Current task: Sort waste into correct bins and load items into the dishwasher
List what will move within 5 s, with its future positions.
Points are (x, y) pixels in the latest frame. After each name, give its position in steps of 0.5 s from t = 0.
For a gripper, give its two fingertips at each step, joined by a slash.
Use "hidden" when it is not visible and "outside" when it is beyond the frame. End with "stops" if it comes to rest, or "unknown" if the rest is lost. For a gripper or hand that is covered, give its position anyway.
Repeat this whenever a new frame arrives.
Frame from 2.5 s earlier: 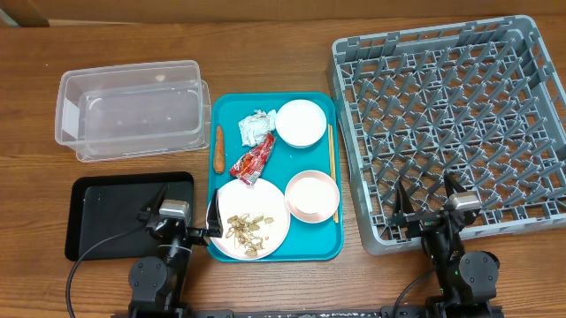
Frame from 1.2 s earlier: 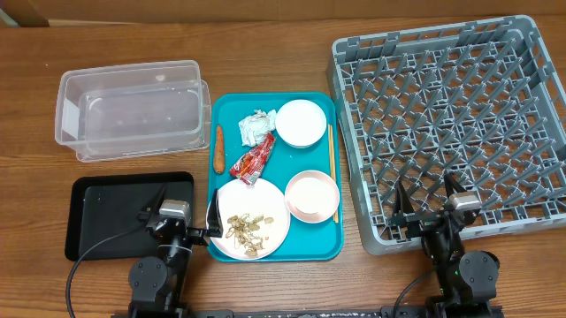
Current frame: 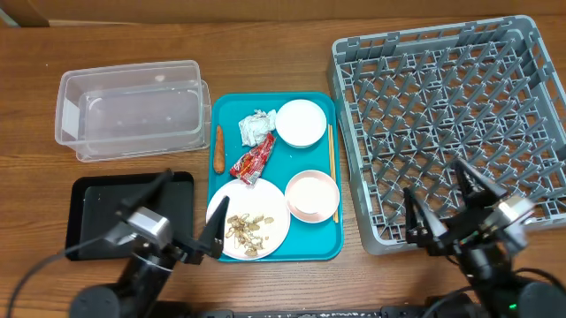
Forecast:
white cup: (311, 194) (311, 194) (311, 194) (311, 194) (311, 193) (305, 178) (292, 144) (300, 134) stops
robot's left gripper: (171, 169)/(224, 194) (170, 160)/(223, 177) (201, 181)/(238, 185) (266, 185)/(294, 192) (284, 182)/(304, 187) (293, 188)/(293, 188) (272, 145)/(272, 145) (285, 132)/(285, 132) stops
robot's right gripper: (407, 185)/(454, 160) (386, 162)/(425, 141) (379, 153)/(417, 159) (381, 149)/(419, 158) (380, 149)/(418, 160) (380, 154)/(418, 165) (370, 153)/(404, 160) (337, 172)/(347, 149) (321, 165)/(330, 144) (316, 159)/(331, 134) (316, 154)/(330, 131)

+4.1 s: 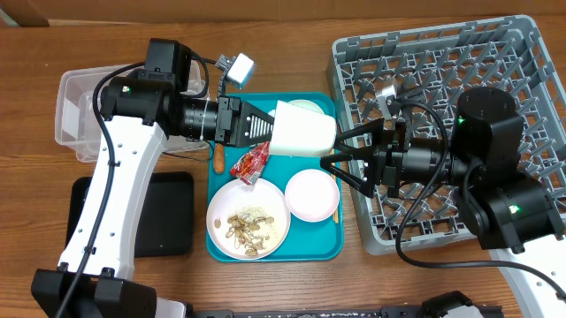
white cup: (302, 130) (301, 130) (301, 131) (301, 134) (314, 144) (341, 138) (419, 120) (440, 143) (422, 151) (415, 158) (408, 164)
robot's left gripper: (289, 131)/(289, 131) (289, 134)/(289, 134) (283, 133)/(283, 133) (290, 140)/(290, 140) (299, 145)/(299, 145) (282, 147)/(295, 138) (258, 156)/(277, 142) (255, 157)/(276, 145) (254, 158)/(276, 146) (254, 157)/(276, 146) (262, 168)/(290, 170)
robot's right gripper: (321, 162)/(330, 142) (314, 157)/(330, 133) (322, 150)/(335, 130) (317, 166)/(322, 141) (313, 163)/(317, 144) (329, 147)/(335, 133) (414, 132)/(436, 141) (434, 147)/(459, 161) (414, 155)/(442, 167) (406, 156)/(441, 172) (407, 131)/(443, 145)

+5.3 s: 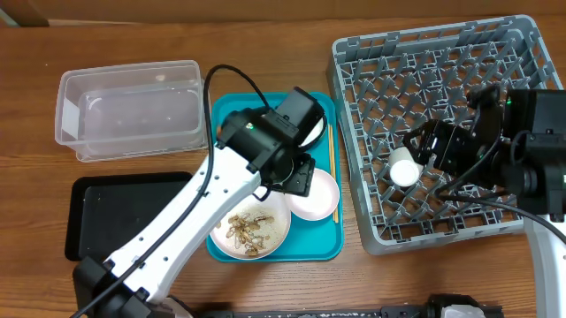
pink bowl: (312, 195) (312, 195) (312, 195) (312, 195) (310, 194) (304, 186) (316, 143) (392, 46) (447, 58) (426, 73) (410, 83)
robot's left gripper: (266, 177)/(298, 182) (158, 176)/(208, 157) (109, 202)/(161, 169) (112, 198)/(163, 166) stops
robot's right gripper: (403, 142)/(439, 155) (336, 183)/(371, 178) (315, 190)/(342, 184) (313, 185)/(335, 179) (326, 188)/(334, 186) (329, 179)/(329, 179) (353, 131)/(353, 131) (420, 65)/(420, 65) (459, 71)/(459, 71) (437, 81)/(438, 81) (422, 90)/(423, 90)

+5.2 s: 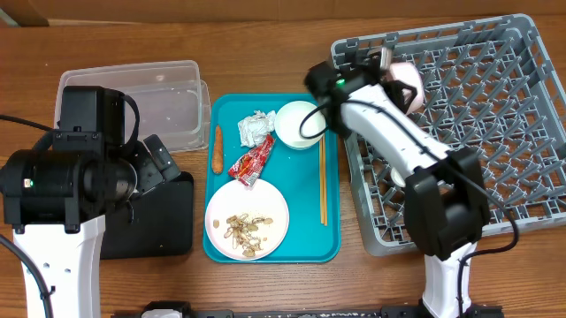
pink bowl: (405, 87) (388, 110) (380, 116) stops
white bowl: (300, 125) (300, 125) (300, 125) (300, 125) (300, 125) (300, 125) (302, 127) (301, 124) (308, 101) (415, 43) (491, 52)
robot's right gripper: (403, 97)/(415, 95) (354, 101)/(396, 100) (298, 115)/(325, 119) (299, 133)/(319, 145) (304, 137)/(321, 149) (310, 141)/(317, 146) (320, 140)/(327, 145) (324, 142)/(324, 143) (321, 110)/(321, 110) (443, 64)/(443, 64) (507, 65)/(508, 65)

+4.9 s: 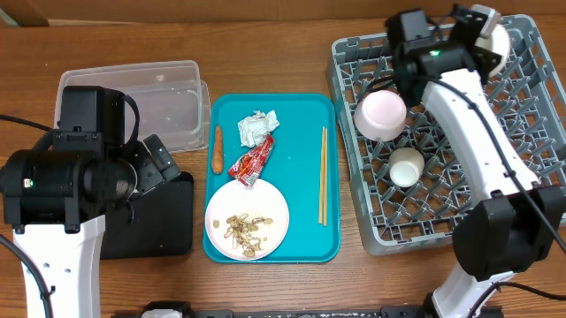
white bowl: (491, 49) (492, 71) (483, 95) (482, 100) (460, 102) (439, 105) (431, 107) stops
robot's right gripper: (501, 64)/(501, 64) (501, 85)/(501, 85) (494, 104)/(494, 104) (492, 109)/(492, 109) (453, 107)/(468, 108) (410, 99)/(429, 97) (349, 108)/(386, 106) (319, 138)/(367, 131) (301, 168)/(313, 166) (313, 172)/(325, 172) (311, 180)/(322, 179)

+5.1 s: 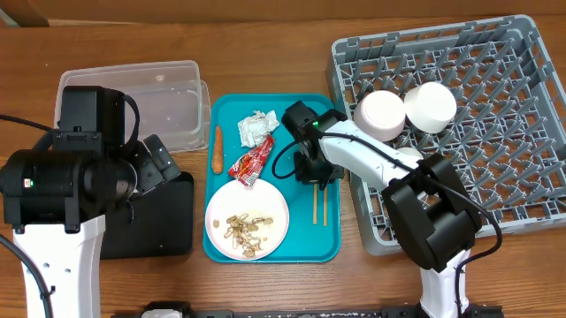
wooden chopstick: (316, 176) (297, 164) (324, 138) (357, 133) hidden hidden hidden hidden hidden hidden hidden
wooden chopstick: (325, 177) (325, 177) (325, 177) (325, 177) (325, 177) (325, 177) (325, 179) (326, 166) (334, 103) (355, 117) (364, 110)
robot's right gripper: (315, 180)/(318, 180) (298, 160)/(299, 160) (354, 106)/(354, 106) (354, 127)/(367, 123) (306, 157)/(322, 152) (324, 186)/(335, 184) (320, 184)/(330, 183) (324, 183)/(324, 183) (349, 112)/(349, 112) (358, 131)/(368, 128) (350, 110)/(372, 106)

